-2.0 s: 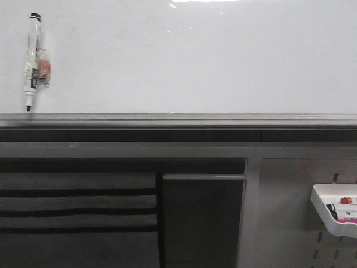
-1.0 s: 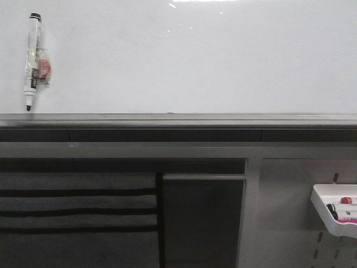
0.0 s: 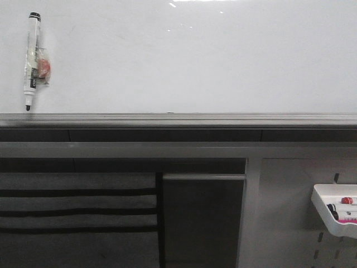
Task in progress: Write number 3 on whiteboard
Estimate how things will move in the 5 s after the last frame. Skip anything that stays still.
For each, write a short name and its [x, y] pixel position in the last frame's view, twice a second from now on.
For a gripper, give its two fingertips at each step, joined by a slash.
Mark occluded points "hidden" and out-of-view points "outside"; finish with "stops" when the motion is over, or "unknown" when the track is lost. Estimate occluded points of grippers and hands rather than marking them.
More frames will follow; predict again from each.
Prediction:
black whiteboard marker with taped red magnet: [33, 61] [33, 61] [33, 61] [33, 61] [33, 61] [33, 61] [33, 61] [33, 61] [35, 61] [37, 55] [50, 42]
left gripper: outside outside outside outside outside outside [22, 92]/[8, 51] [42, 94]/[39, 61] [52, 89]/[55, 61] [38, 85]/[44, 55] [37, 78]/[36, 45]

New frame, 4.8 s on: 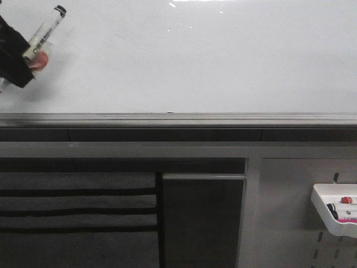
black whiteboard marker with taped red magnet: [33, 49] [75, 30] [99, 36] [111, 41] [108, 43] [108, 44] [116, 33] [238, 21] [316, 7] [261, 18] [217, 31]
left gripper: [27, 82]/[27, 49] [52, 71]/[49, 38] [67, 84]/[67, 46] [74, 92]/[77, 51] [71, 94]/[74, 53] [68, 98]/[75, 52] [54, 77]/[65, 41] outside outside outside outside
right gripper: outside outside outside [145, 33]/[130, 13] [141, 37]/[127, 20] [144, 38]/[131, 21] [151, 29]/[137, 11] outside outside outside [241, 26]/[227, 22]

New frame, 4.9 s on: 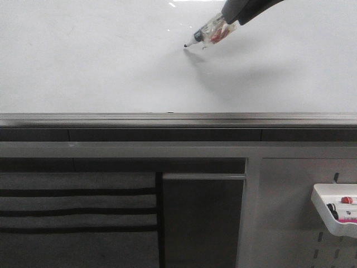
black whiteboard marker with taped red magnet: [216, 27] [217, 49] [215, 40] [211, 24] [219, 4] [226, 0] [234, 0] [238, 0] [240, 0] [223, 1] [159, 8]
left gripper: outside outside outside outside outside outside [128, 37]/[126, 3] [181, 37]/[178, 3] [220, 36]/[216, 4] [202, 34]/[198, 8] [144, 41]/[141, 15]
right gripper: [241, 21]/[226, 18] [242, 44]/[227, 41] [243, 33]/[228, 29] [244, 14]/[229, 8] outside outside outside outside outside outside outside

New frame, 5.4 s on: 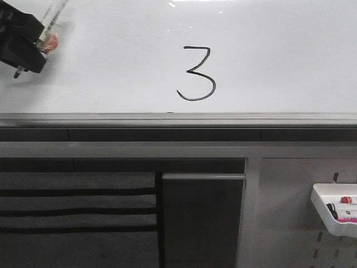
black whiteboard marker with taped red magnet: [46, 32] [41, 38] [36, 43] [33, 46] stops
left gripper: [42, 66]/[40, 32] [44, 73]/[42, 39] [47, 79]/[44, 45] [48, 83]/[45, 49] outside outside outside outside outside outside outside

